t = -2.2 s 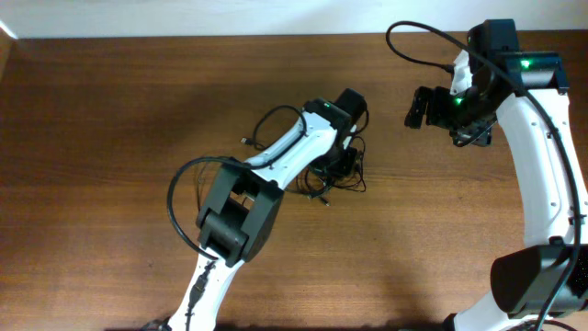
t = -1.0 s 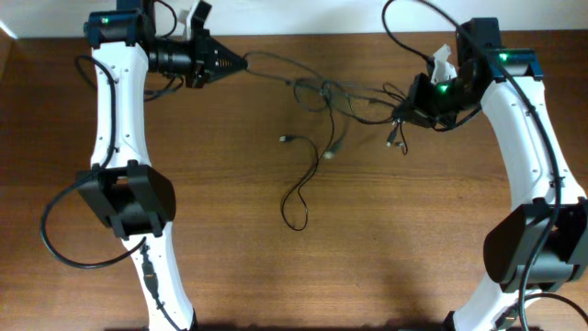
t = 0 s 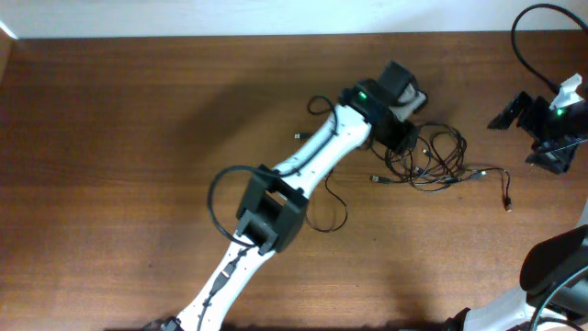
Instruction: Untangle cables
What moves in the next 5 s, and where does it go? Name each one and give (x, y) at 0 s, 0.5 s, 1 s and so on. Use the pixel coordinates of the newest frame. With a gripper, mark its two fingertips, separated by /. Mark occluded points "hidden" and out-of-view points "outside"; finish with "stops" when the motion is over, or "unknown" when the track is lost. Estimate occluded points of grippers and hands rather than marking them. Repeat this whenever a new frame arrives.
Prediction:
long thin black cable: (354, 170) (341, 173) (330, 173) (330, 163) (320, 157) (307, 164) (316, 172) (327, 175) (328, 176) (329, 176) (312, 151)
short black cable: (455, 170) (409, 151) (375, 142) (323, 124) (299, 118) (356, 114) (402, 144) (413, 166) (413, 166) (413, 167) (397, 160)
thick coiled black cable: (425, 160) (394, 135) (363, 110) (329, 76) (314, 65) (311, 109) (336, 157) (353, 175) (353, 176) (353, 176) (343, 173)
robot's left gripper: (390, 129)/(411, 143) (393, 141)/(393, 141) (353, 95)/(353, 95) (298, 38)/(298, 38) (295, 35)/(295, 35) (164, 51)/(164, 51) (183, 68)/(198, 68) (372, 155)/(379, 174) (385, 169)/(386, 171) (362, 158)/(368, 172) (375, 205)/(376, 205)
robot's right gripper: (490, 126)/(526, 157) (490, 127)/(525, 158) (372, 98)/(401, 106) (357, 90)/(376, 100) (313, 99)/(329, 103) (396, 128)/(396, 128) (471, 122)/(471, 122) (474, 120)/(514, 147) (473, 123)/(514, 149) (462, 122)/(504, 146) (462, 121)/(504, 145)

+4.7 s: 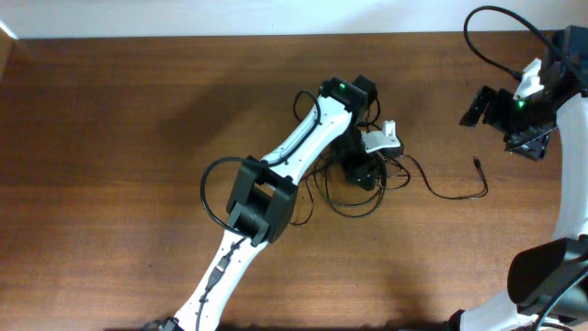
long thin black cable: (329, 177) (301, 133) (274, 90) (223, 65) (191, 68) (179, 65) (136, 101) (91, 146) (64, 161) (62, 182) (61, 194)
short black cable: (413, 167) (386, 155) (358, 143) (318, 132) (285, 133) (271, 125) (356, 128) (420, 138) (355, 138) (355, 138) (328, 145)
thick coiled black cable: (353, 177) (337, 171) (320, 165) (300, 162) (288, 164) (274, 165) (364, 157) (433, 150) (364, 152) (364, 152) (334, 178)
robot's left gripper: (366, 176)/(372, 189) (385, 154)/(385, 154) outside outside outside outside outside outside outside outside/(4, 140) (81, 47)/(134, 32)
robot's right gripper: (462, 122)/(504, 146) (462, 121)/(504, 145) (403, 106)/(440, 122) (376, 106)/(413, 118) (288, 131)/(317, 130) (282, 148)/(304, 151) (396, 124)/(396, 124) (427, 121)/(427, 121) (380, 124)/(380, 124) (380, 124)/(380, 124) (343, 129)/(368, 129)

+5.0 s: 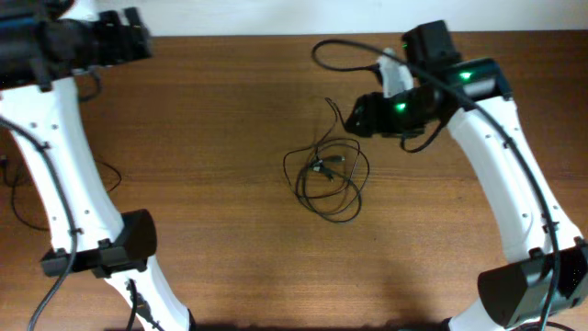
short black cable: (326, 145) (329, 145) (331, 145) (316, 105) (238, 70) (118, 88) (75, 100) stops
thick coiled black cable: (332, 180) (332, 180) (332, 180) (324, 174) (320, 175) (320, 175) (320, 175) (320, 175) (322, 176) (206, 169) (73, 178)
robot's left gripper: (96, 46)/(149, 34) (265, 142)/(292, 156) (294, 162)/(305, 166) (287, 63)/(287, 63) outside (67, 49)/(67, 49) (13, 64)/(58, 36) (251, 144)/(295, 143) (282, 180)/(295, 180) (248, 131)/(248, 131) outside
robot's right gripper: (348, 127)/(373, 128) (414, 114)/(441, 125) (415, 114)/(442, 125) (390, 117)/(418, 125) (379, 118)/(408, 125) (374, 135)/(402, 142) (363, 136)/(391, 141) (413, 130)/(442, 143) stops

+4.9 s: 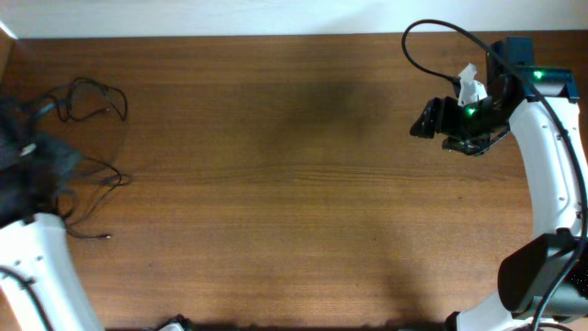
thick coiled black cable: (78, 161) (60, 223) (56, 228) stops
robot's left gripper: (52, 164)/(52, 164) (16, 236)/(31, 190) (130, 107)/(182, 92) (209, 111)/(257, 114) (210, 111)/(258, 114) (210, 112)/(258, 114) (210, 111)/(258, 114) (210, 112)/(258, 114) (175, 118)/(228, 122) (163, 198)/(213, 200) (173, 199)/(222, 204)
robot's right gripper: (413, 132)/(442, 144) (413, 133)/(442, 145) (397, 134)/(435, 138) (399, 138)/(442, 145) (410, 119)/(457, 125) (411, 188)/(459, 176) (401, 210)/(445, 197) stops

